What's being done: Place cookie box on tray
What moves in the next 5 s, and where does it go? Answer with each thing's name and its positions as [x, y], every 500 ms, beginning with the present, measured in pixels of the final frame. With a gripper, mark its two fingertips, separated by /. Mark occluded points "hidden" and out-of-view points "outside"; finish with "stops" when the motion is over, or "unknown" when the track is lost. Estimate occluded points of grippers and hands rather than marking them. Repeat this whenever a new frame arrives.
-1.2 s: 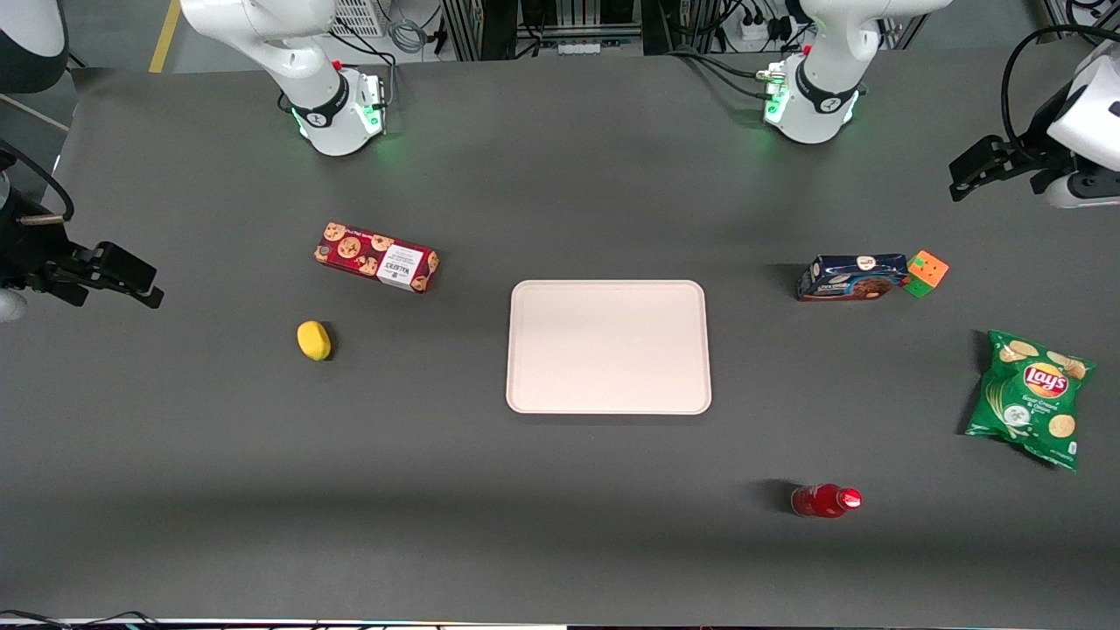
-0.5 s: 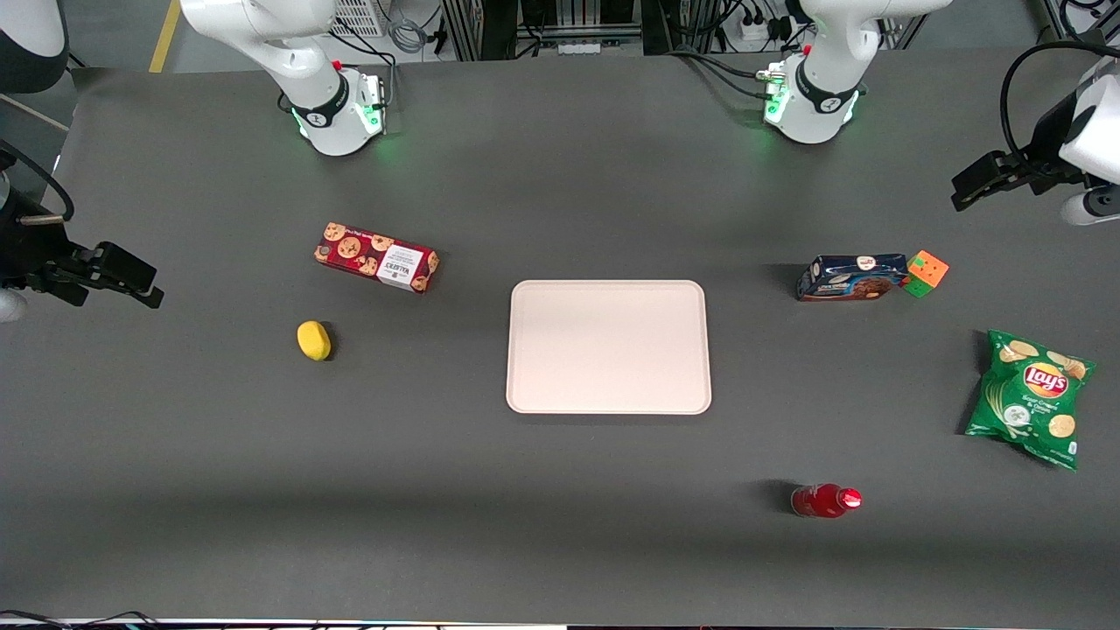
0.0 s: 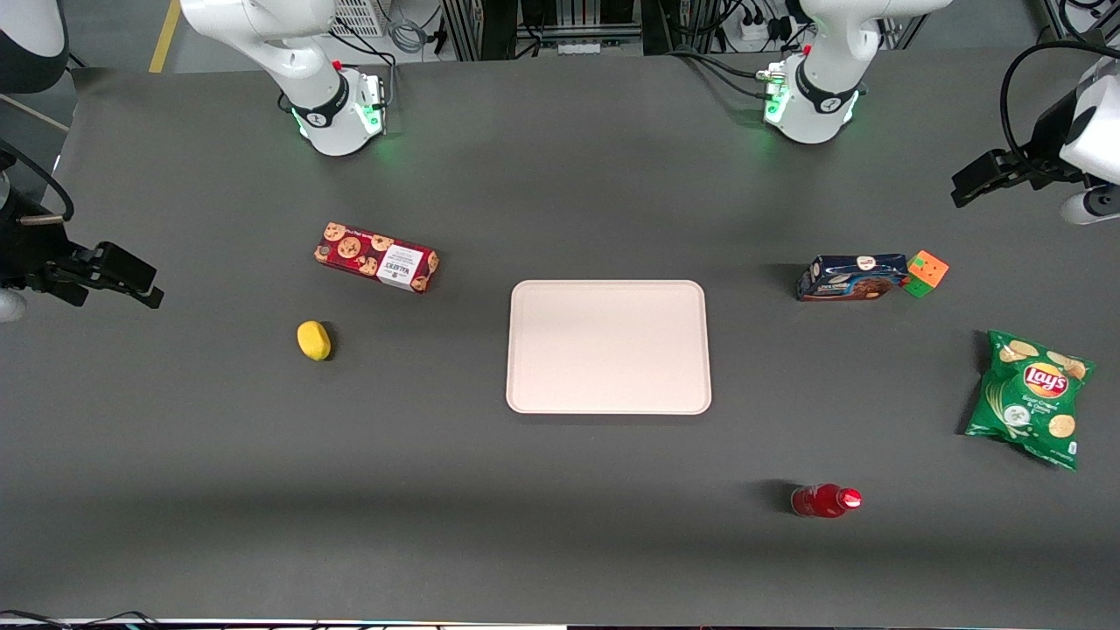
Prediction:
blue cookie box: [852, 278] [852, 278] [852, 278] [852, 278] [852, 278] [852, 278] [852, 278] [851, 280] [851, 284] [861, 276] [884, 232]
right gripper: [955, 203]/[955, 178] [962, 200]/[962, 177] [986, 155]/[981, 144] [989, 203]/[966, 193] [934, 271]/[919, 260] [901, 282]/[892, 269] [883, 285]/[878, 268] [870, 289]/[871, 269] [862, 292]/[870, 272] [869, 283]/[880, 263] [885, 237]/[898, 217]

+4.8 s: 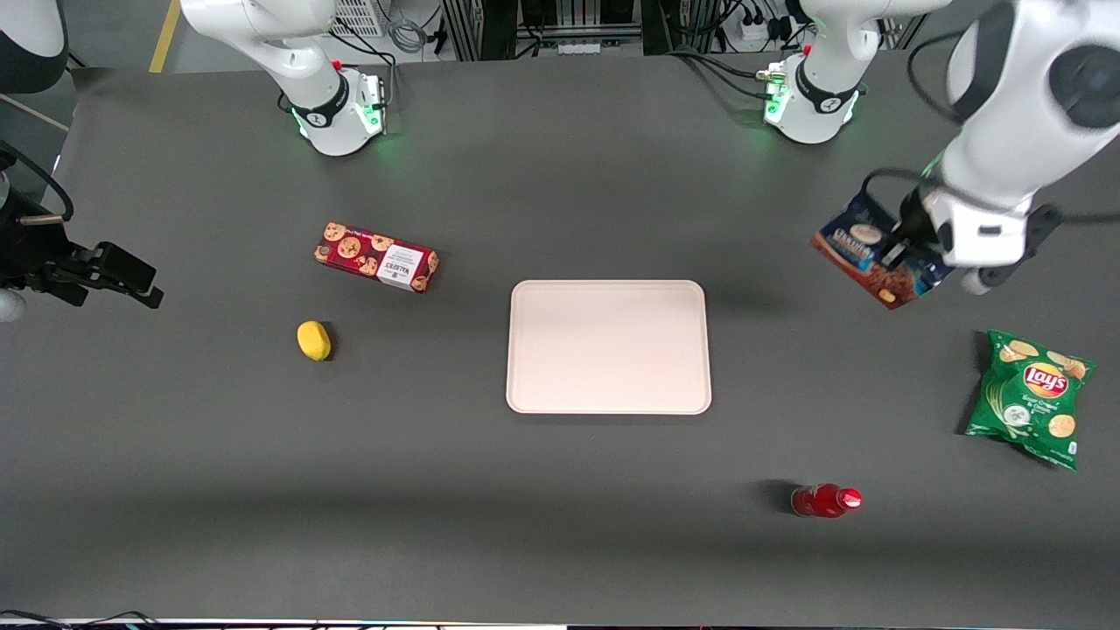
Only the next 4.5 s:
blue cookie box: [882, 250] [821, 244] [712, 307] [696, 336] stops
right gripper: [887, 257]/[899, 238] [815, 246]/[833, 234] [701, 309]/[724, 309] [686, 337]/[709, 337] [684, 338]/[710, 338] [677, 338]/[715, 338] [681, 334]/[722, 335] [809, 255]/[838, 248] [966, 153]/[966, 124] [952, 180]/[952, 152]

